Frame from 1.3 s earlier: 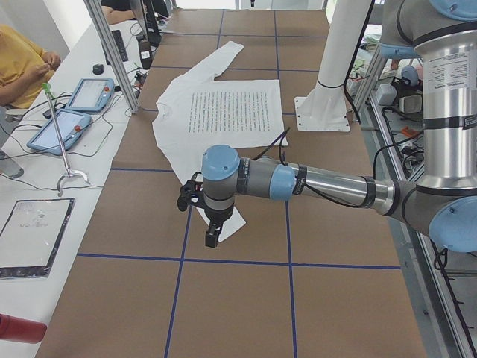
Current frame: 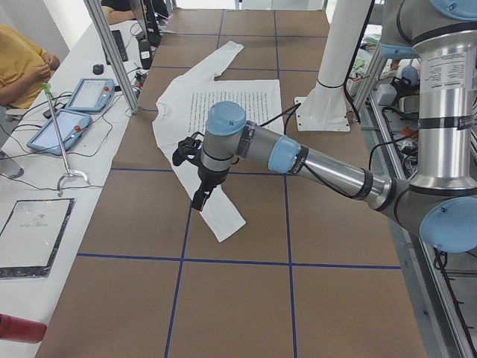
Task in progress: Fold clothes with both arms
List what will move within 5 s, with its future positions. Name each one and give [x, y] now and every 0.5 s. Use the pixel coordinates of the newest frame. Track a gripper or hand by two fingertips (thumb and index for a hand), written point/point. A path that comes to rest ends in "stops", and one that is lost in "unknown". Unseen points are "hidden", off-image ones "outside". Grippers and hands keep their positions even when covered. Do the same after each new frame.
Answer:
robot's right gripper: [241, 4]/outside [240, 15]/[240, 10] [239, 31]/[241, 26] [237, 41]/[240, 36] [237, 48]/[240, 43] [238, 50]/[240, 46] [238, 49]/[238, 48] [233, 45]/[233, 45] [212, 42]/[212, 42] [200, 52]/[200, 52] [202, 77]/[202, 77]

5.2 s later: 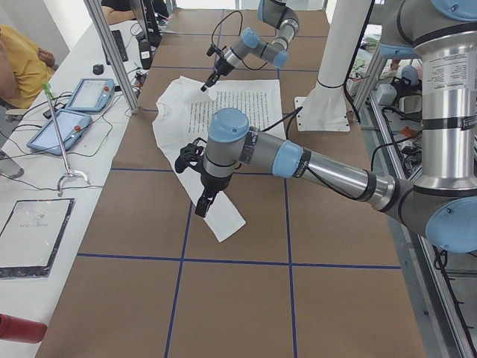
robot's left gripper: [202, 215]/[215, 192] [202, 217]/[215, 194] [202, 218]/[215, 195] [197, 213]/[211, 192] [176, 192]/[194, 174] [177, 185]/[195, 168] [202, 197]/[215, 178] [211, 226]/[221, 206] [224, 224]/[231, 205] [229, 224]/[235, 207] [233, 227]/[239, 211]
robot's right gripper: [202, 91]/[202, 91] [211, 113]/[211, 112] [217, 119]/[218, 113] [205, 109]/[210, 99] [184, 76]/[190, 68] [191, 33]/[194, 26] [216, 19]/[216, 12] [222, 16]/[222, 9] stops

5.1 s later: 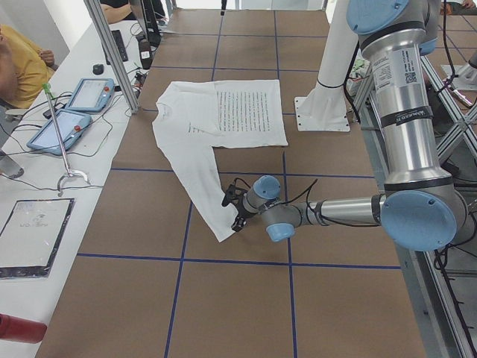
white long-sleeve shirt: [212, 131] [212, 128] [212, 126] [212, 124] [214, 121] [216, 117] [217, 115] stops
human hand on the left: outside outside outside [27, 49]/[33, 53] [37, 56]/[42, 58] stops
robot's left gripper: [233, 227]/[239, 212] [236, 226]/[240, 215] [235, 214]/[236, 213] [218, 171]/[218, 171] [196, 120]/[196, 119] [196, 88]/[196, 88] [212, 81]/[212, 81] [228, 84]/[229, 83] [232, 86]/[235, 78] [211, 94]/[220, 81] [186, 112]/[199, 101]
robot's right gripper: [223, 17]/[223, 10] [223, 17]/[223, 10] [223, 17]/[223, 10] [222, 17]/[222, 10] [222, 17]/[222, 10] [222, 17]/[222, 10] [222, 17]/[223, 10] [222, 17]/[223, 10] [221, 18]/[221, 11] [214, 37]/[215, 29] [211, 69]/[213, 59]

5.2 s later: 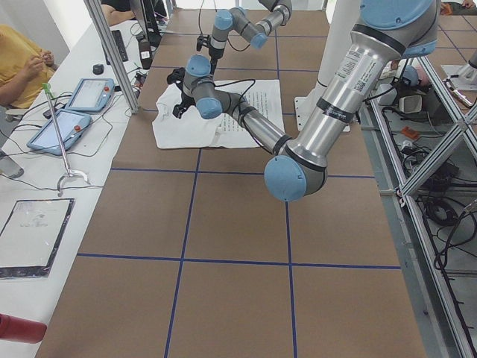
human hand on the right: [43, 55]/[45, 62] [43, 55]/[45, 62] [42, 55]/[45, 60] [41, 53]/[44, 53] [40, 52]/[43, 49] [40, 53]/[43, 50] [40, 54]/[43, 57] [41, 54]/[44, 59] [41, 54]/[43, 59] [40, 53]/[43, 58] [40, 52]/[42, 55]
robot's left gripper: [180, 117]/[195, 107] [178, 120]/[193, 109] [178, 121]/[193, 110] [178, 121]/[193, 110] [179, 121]/[194, 110] [180, 119]/[195, 108] [199, 122]/[211, 110] [240, 125]/[247, 110] [261, 139]/[264, 124] [275, 146]/[276, 132] [282, 146]/[282, 140]
robot's right gripper: [211, 78]/[213, 68] [211, 99]/[215, 87] [217, 104]/[220, 91] [222, 99]/[224, 84] [213, 82]/[212, 66] [210, 67]/[209, 53] [227, 55]/[228, 46] [246, 57]/[247, 51] [255, 62]/[257, 55] [261, 64]/[263, 56] [262, 65]/[264, 57]

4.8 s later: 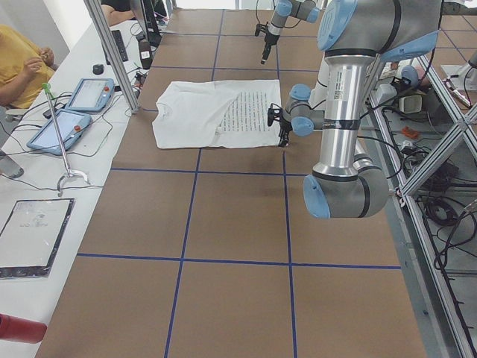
human hand on the right: [40, 53]/[43, 57] [40, 52]/[42, 53] [39, 51]/[41, 48] [39, 51]/[41, 46] [39, 50]/[41, 46] [39, 50]/[41, 45] [39, 51]/[42, 48] [40, 53]/[43, 55] [40, 55]/[43, 58] stops
robot's left gripper: [280, 147]/[280, 136] [283, 146]/[283, 141] [284, 145]/[284, 142] [284, 136]/[284, 136] [285, 129]/[285, 129] [285, 126]/[285, 126] [282, 125]/[283, 125] stops
robot's right gripper: [262, 65]/[264, 57] [263, 65]/[264, 57] [263, 66]/[265, 58] [269, 71]/[270, 63] [274, 75]/[276, 68] [274, 76]/[276, 70] [274, 79]/[275, 73] [275, 81]/[276, 76] [276, 84]/[277, 79] [276, 85]/[277, 80] [276, 83]/[276, 82]

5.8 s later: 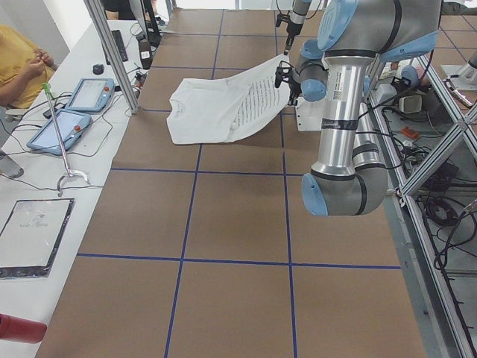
white long-sleeve shirt: [229, 104] [229, 106] [229, 107] [225, 108] [222, 109] stops
robot's left gripper: [290, 105]/[290, 105] [292, 91]/[292, 90] [258, 93]/[258, 93] [227, 97]/[227, 97] [207, 117]/[207, 117] [199, 131]/[199, 130] [199, 132]/[199, 132] [206, 134]/[210, 126] [232, 142]/[238, 128] [247, 142]/[250, 132] [252, 137]/[252, 136]
robot's right gripper: [285, 56]/[285, 56] [286, 40]/[286, 39] [264, 35]/[264, 35] [239, 36]/[239, 36] [220, 54]/[220, 53] [213, 69]/[213, 68] [213, 73]/[213, 72] [212, 70]/[215, 63] [213, 69]/[217, 59] stops

